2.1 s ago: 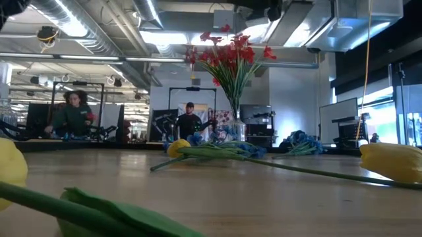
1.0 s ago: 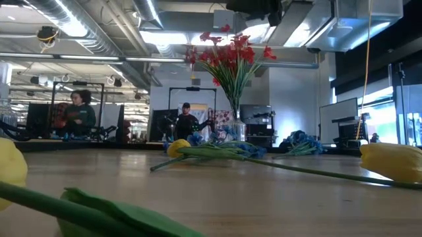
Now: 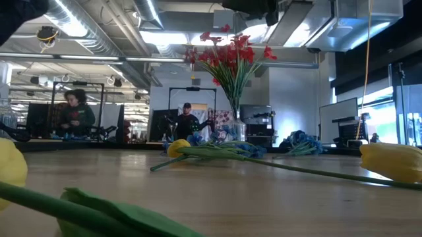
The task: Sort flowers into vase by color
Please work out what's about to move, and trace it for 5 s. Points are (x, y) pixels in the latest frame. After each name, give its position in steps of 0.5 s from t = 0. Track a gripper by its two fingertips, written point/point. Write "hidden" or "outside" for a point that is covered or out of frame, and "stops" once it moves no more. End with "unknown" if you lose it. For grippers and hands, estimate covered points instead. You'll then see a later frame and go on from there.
robot's left gripper: outside outside outside outside outside outside outside (52, 9)/outside (20, 73)/outside outside outside
robot's right gripper: outside/(223, 6) outside/(221, 8) outside/(217, 17) outside/(216, 11) outside/(218, 13) outside/(219, 16) outside/(218, 20) (208, 8)/(220, 30) (201, 62)/(214, 74) (202, 68)/(212, 76) (222, 97)/(226, 96)

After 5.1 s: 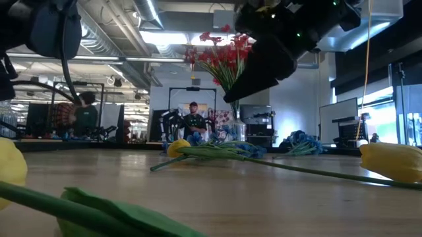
robot's right gripper: (225, 101)/(228, 99) (229, 102)/(227, 102) (229, 101)/(226, 101) (229, 101)/(226, 100) (230, 101)/(226, 101) (231, 101)/(227, 102) (231, 101)/(227, 102) (235, 106)/(230, 105) (250, 122)/(243, 115) (267, 121)/(258, 112) (269, 118)/(260, 109)

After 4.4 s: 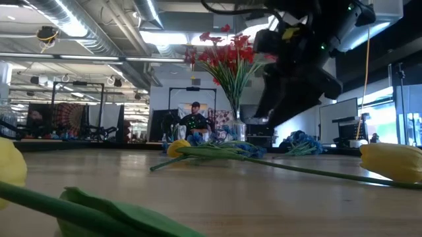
yellow tulip with long stem: (260, 160) (260, 160) (260, 160) (260, 160) (260, 160) (260, 160) (260, 160) (262, 160) (250, 147) (159, 105) (61, 150)
blue flower bunch: (211, 148) (211, 148) (211, 148) (211, 148) (211, 148) (211, 148) (211, 148) (212, 148) (211, 123) (201, 24) hidden
robot's left gripper: outside outside outside outside (112, 124)/(129, 100) (183, 89)/(196, 64) (204, 136)/(227, 120) (195, 154)/(216, 145) (216, 127)/(217, 127) outside outside
robot's right gripper: (266, 126)/(257, 116) (267, 117)/(259, 108) (271, 119)/(261, 110) (276, 121)/(263, 113) (275, 117)/(265, 117) (256, 109)/(255, 112) (281, 104)/(278, 98) (272, 99)/(270, 95) (274, 98)/(271, 94) (273, 88)/(271, 85) (237, 50)/(240, 58)

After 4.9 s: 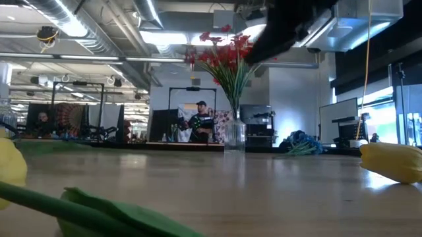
yellow tulip with long stem: (59, 149) (68, 153) (76, 157) stops
robot's right gripper: (244, 59)/(248, 64) (227, 23)/(234, 46) outside/(198, 16) (182, 2)/(203, 37) (182, 12)/(204, 45) (181, 10)/(203, 45) (181, 10)/(203, 45) (183, 16)/(205, 49) (183, 16)/(205, 50) (181, 18)/(202, 50) (221, 111)/(247, 118)

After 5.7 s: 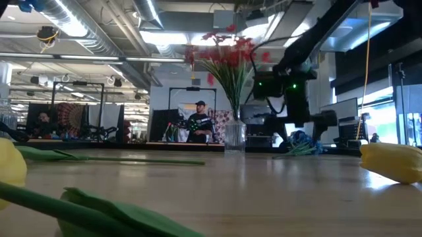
blue flower bunch: (28, 3) (31, 4) (35, 5) (38, 7) (42, 6) (45, 6) (45, 7) (45, 7) (45, 7) (37, 6) (20, 3)
blue flower bunch: (300, 145) (297, 109) (293, 74) (290, 38) (252, 21) (212, 7) (170, 7) (158, 13) (146, 8) (138, 5) hidden
robot's right gripper: (288, 146)/(312, 146) (299, 156)/(307, 156) (298, 117)/(302, 117) (276, 51)/(278, 52) outside outside outside outside outside outside outside

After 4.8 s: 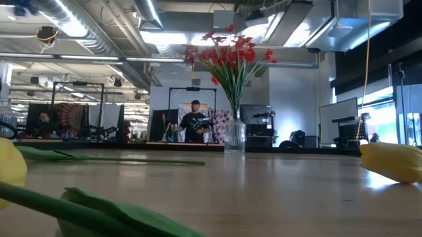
robot's right gripper: outside outside outside outside outside outside outside outside/(164, 5) outside/(164, 7) outside/(149, 17) (109, 83)/(129, 90)

